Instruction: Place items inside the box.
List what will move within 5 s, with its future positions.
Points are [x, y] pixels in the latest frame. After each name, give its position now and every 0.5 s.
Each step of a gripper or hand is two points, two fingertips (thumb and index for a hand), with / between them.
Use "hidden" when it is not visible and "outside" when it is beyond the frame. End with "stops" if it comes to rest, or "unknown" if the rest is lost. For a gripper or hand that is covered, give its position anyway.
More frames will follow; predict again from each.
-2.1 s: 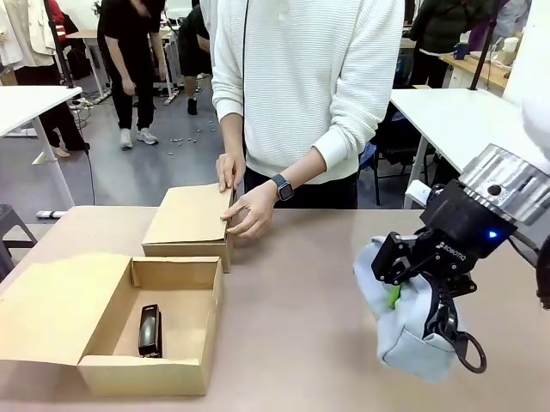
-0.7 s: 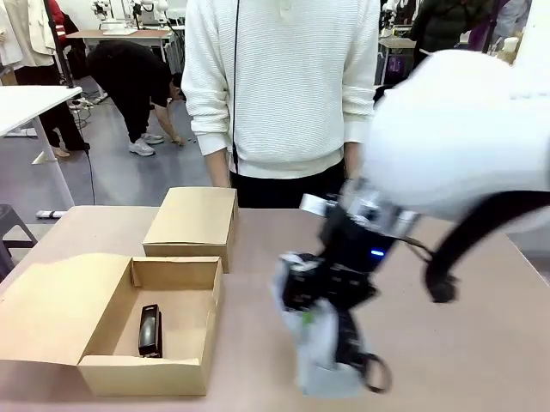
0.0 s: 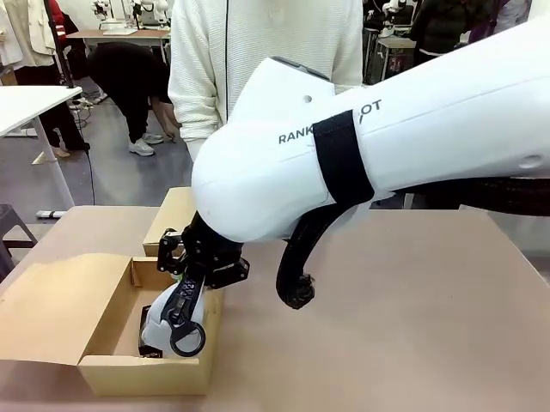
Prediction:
grey-blue zippered pencil case: [176, 316] [172, 313] [170, 303] [171, 314] [172, 324] [175, 323] [177, 322] stops
robot's right gripper: [187, 294]/[184, 293] [186, 274]/[182, 272] [181, 285]/[177, 284] [180, 307]/[177, 306] [182, 319]/[179, 318] [202, 321]/[160, 310] [200, 321]/[157, 310] [195, 311]/[146, 300] [245, 268]/[192, 245] [291, 274]/[244, 242] [306, 249]/[264, 208]

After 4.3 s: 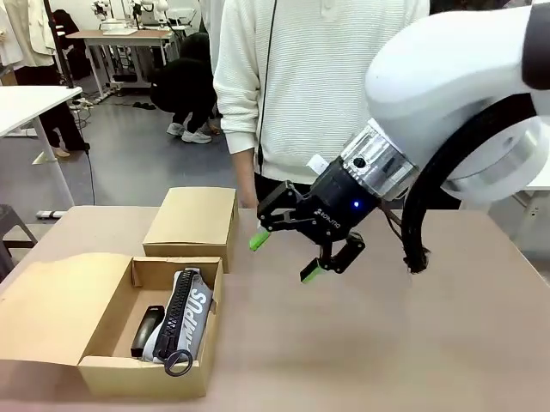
robot's right gripper: [297, 275]/[251, 242] [288, 271]/[240, 238] [400, 217]/[376, 156] outside [536, 250]/outside [545, 244]/outside stops

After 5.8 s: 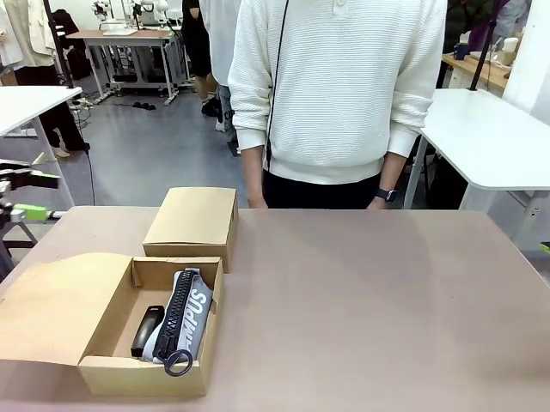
cardboard box with hinged lid: [117, 322] [117, 322] [117, 322] [117, 322] [117, 321] [116, 314] [115, 308] [127, 305] [141, 306] [154, 318] [156, 321]
hand on the left: [267, 219]/[262, 231] [266, 218]/[261, 230] [263, 218]/[258, 230] [261, 218]/[256, 230] [262, 218]/[256, 230] [264, 217]/[258, 229] [266, 215]/[260, 227] [263, 214]/[258, 227] [260, 213]/[255, 225] [256, 206]/[249, 216] [256, 206]/[250, 216]
hand on the right: [364, 218]/[367, 230] [363, 217]/[365, 229] [359, 217]/[362, 229] [356, 217]/[360, 229] [356, 216]/[359, 228] [355, 216]/[359, 228] [355, 216]/[358, 228] [354, 216]/[358, 228] stops
robot's left gripper: [44, 205]/[57, 175] [11, 225]/[20, 187] outside outside/[2, 244] [12, 302]/[26, 266] [27, 305]/[48, 268] [20, 283]/[44, 246] [41, 258]/[64, 217] [96, 250]/[113, 213] [125, 265]/[141, 231] [145, 277]/[156, 244]

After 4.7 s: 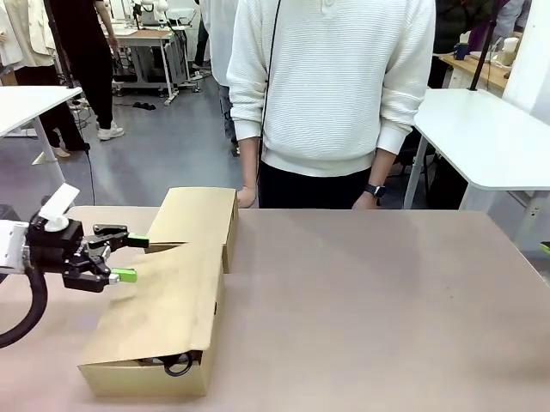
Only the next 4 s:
hand on the left: [254, 202]/[247, 209] [258, 209]/[252, 221] [269, 211]/[264, 223] [281, 213]/[276, 225] [290, 209]/[284, 221] [282, 212]/[276, 224] [274, 215]/[269, 227] [266, 218]/[261, 230] [261, 220]/[257, 232]
hand on the right: [351, 214]/[354, 226] [351, 214]/[354, 226] [360, 214]/[364, 226] [370, 215]/[373, 227] [382, 216]/[385, 228] [377, 217]/[380, 229] [372, 218]/[375, 230] [367, 219]/[371, 231] [364, 220]/[368, 232]
robot's left gripper: [134, 269]/[146, 236] [150, 281]/[160, 249] [148, 288]/[164, 253] [145, 278]/[158, 244] [59, 202]/[73, 189] [54, 201]/[68, 189] [50, 202]/[65, 191] [13, 181]/[50, 196] outside

